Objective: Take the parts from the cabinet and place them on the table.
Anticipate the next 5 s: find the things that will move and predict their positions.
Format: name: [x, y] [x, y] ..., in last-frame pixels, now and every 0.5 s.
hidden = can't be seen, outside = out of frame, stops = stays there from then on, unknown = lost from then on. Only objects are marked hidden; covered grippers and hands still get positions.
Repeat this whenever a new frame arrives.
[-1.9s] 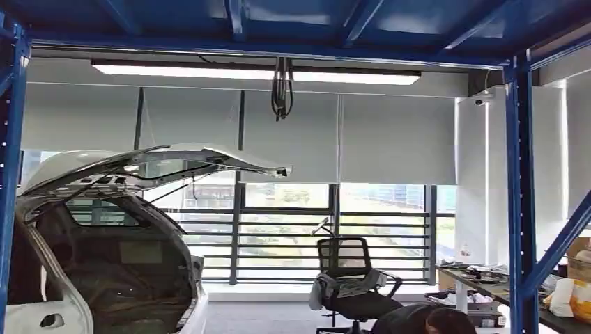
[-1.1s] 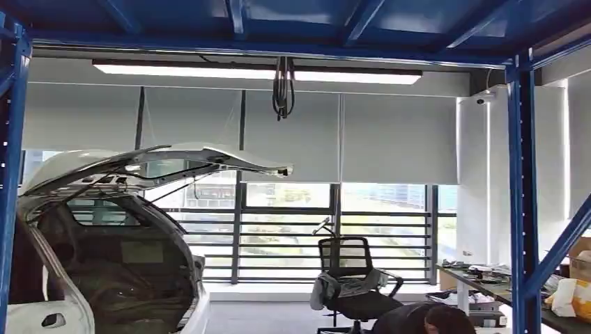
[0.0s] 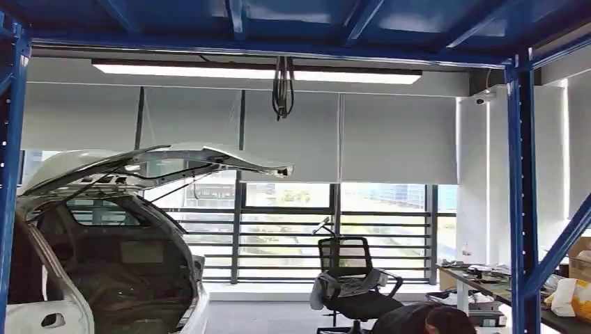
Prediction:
black plastic part: hidden hidden hidden hidden hidden hidden [238, 330] hidden [549, 311] [533, 316] [516, 322]

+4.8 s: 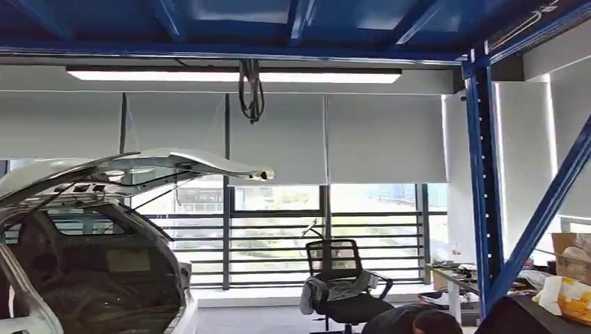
black plastic part: [525, 318] [503, 327] [489, 329] [484, 330] [480, 330] hidden hidden hidden hidden hidden hidden

